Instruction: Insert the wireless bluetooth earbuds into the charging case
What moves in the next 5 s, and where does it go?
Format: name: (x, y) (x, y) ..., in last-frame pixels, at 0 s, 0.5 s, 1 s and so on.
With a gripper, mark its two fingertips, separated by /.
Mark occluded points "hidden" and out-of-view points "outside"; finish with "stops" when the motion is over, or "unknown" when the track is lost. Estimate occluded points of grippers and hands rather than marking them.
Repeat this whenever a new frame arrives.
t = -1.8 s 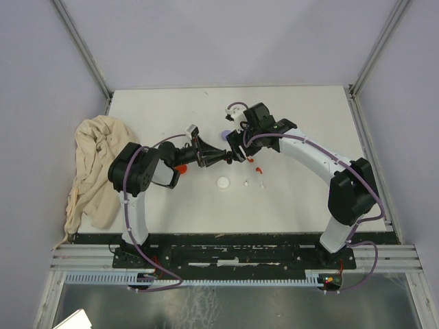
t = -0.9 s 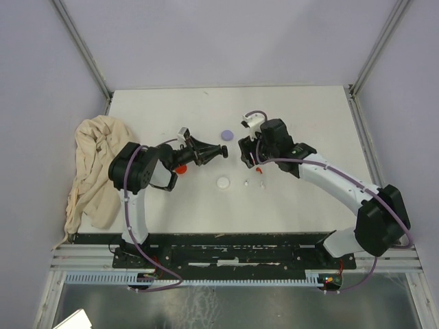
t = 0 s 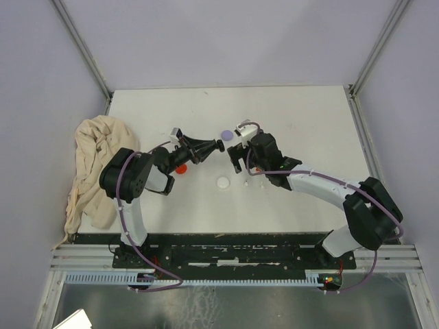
black charging case: (220, 145) (220, 146) (220, 145) (220, 143) (220, 137) (217, 134) (211, 141) hidden hidden hidden hidden
robot's left gripper: (216, 145)/(215, 142) (216, 144)/(215, 142) (217, 147)/(216, 144) (218, 148)/(217, 145) (217, 137)/(217, 135) (214, 138)/(215, 135) (208, 143)/(211, 138) (187, 136)/(192, 128) (171, 146)/(175, 138) (156, 147)/(161, 138) (149, 154)/(153, 144)
robot's right gripper: (232, 159)/(251, 147) (221, 155)/(239, 143) (220, 151)/(239, 138) (233, 148)/(253, 137) (242, 150)/(263, 141) (233, 158)/(251, 149) (221, 173)/(238, 162) (207, 174)/(223, 162) (197, 174)/(211, 160) (189, 173)/(203, 159) (182, 172)/(195, 158)

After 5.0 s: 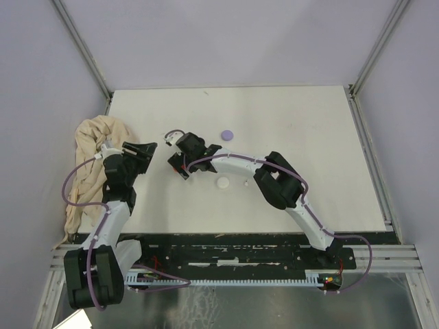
orange charging case: (180, 167) (180, 167) (181, 163) (183, 158) (185, 159) hidden (200, 162) (205, 162) (209, 161) stops
robot's left gripper: (150, 154)/(154, 144) (147, 156)/(151, 146) (146, 157)/(149, 146) (146, 158)/(149, 147) (146, 158)/(149, 147) (146, 158)/(150, 147) (156, 158)/(159, 148) (183, 155)/(186, 148) (199, 159)/(202, 153) (206, 160)/(209, 156) (209, 160)/(211, 157)
robot's right gripper: (183, 172)/(196, 158) (177, 171)/(190, 156) (176, 166)/(189, 152) (177, 159)/(190, 145) (180, 165)/(193, 151) (182, 163)/(190, 154) (193, 167)/(200, 160) (205, 157)/(212, 147) (210, 167)/(215, 157) stops

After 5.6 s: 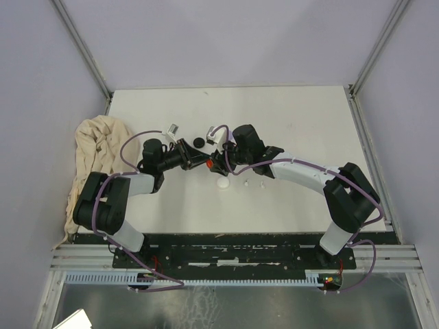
robot's right gripper: (211, 169)/(216, 159) (212, 168)/(216, 158) (212, 168)/(217, 158) (212, 168)/(217, 158) (212, 168)/(217, 158) (212, 169)/(217, 159) (213, 170)/(218, 160) (212, 170)/(219, 156) (217, 149)/(234, 137) (220, 155)/(239, 146) (219, 159)/(237, 149)

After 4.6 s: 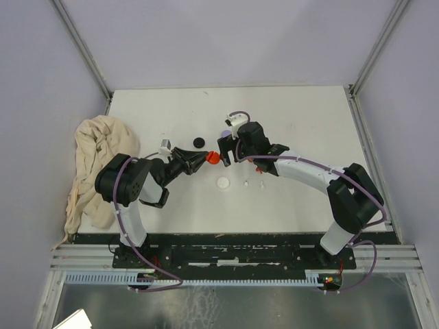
orange charging case: (213, 158) (209, 157) (205, 155) stops
robot's left gripper: (209, 155)/(208, 153) (208, 154)/(207, 152) (201, 151)/(200, 149) stops
robot's right gripper: (220, 156)/(239, 147) (220, 158)/(238, 148) (248, 153)/(263, 148) (255, 164)/(266, 160) (254, 167)/(262, 164) (254, 168)/(261, 165) (255, 169)/(261, 167) (256, 170)/(260, 168) (257, 168)/(259, 167) (249, 152)/(252, 151) (243, 148)/(245, 146)

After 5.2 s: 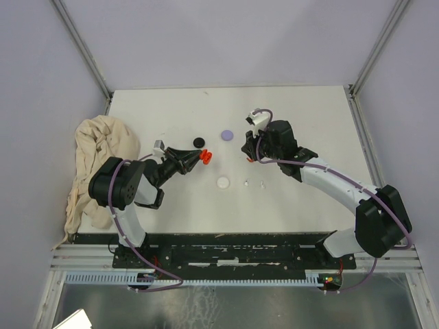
orange charging case: (206, 156) (207, 156) (210, 156) (210, 156) (213, 155) (212, 154) (211, 153) stops
robot's left gripper: (202, 153)/(201, 151) (204, 152)/(203, 149) (207, 152)/(206, 150) (207, 152)/(206, 150) (209, 152)/(208, 150) (209, 150)/(208, 147) (209, 149)/(208, 147) (209, 149)/(208, 146) (209, 146)/(208, 143) stops
robot's right gripper: (243, 148)/(245, 146) (238, 145)/(240, 144) (225, 146)/(227, 144) (222, 142)/(224, 140) (214, 141)/(217, 140) (213, 147)/(215, 145) (211, 145)/(214, 143) (212, 147)/(214, 145) (212, 148)/(214, 146) (210, 151)/(219, 143) (219, 133)/(238, 124)

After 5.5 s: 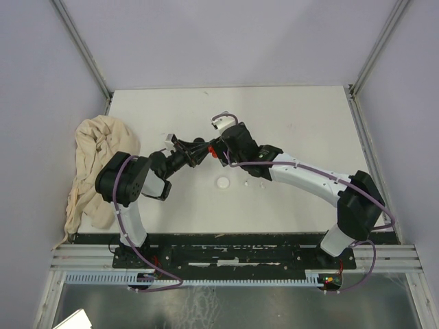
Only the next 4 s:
robot's right gripper: (222, 152)/(240, 141) (221, 153)/(239, 141) (220, 152)/(237, 141) (219, 153)/(236, 142) (223, 149)/(241, 139) (251, 151)/(269, 146) (251, 162)/(267, 156) (251, 161)/(268, 156) (254, 159)/(270, 154)

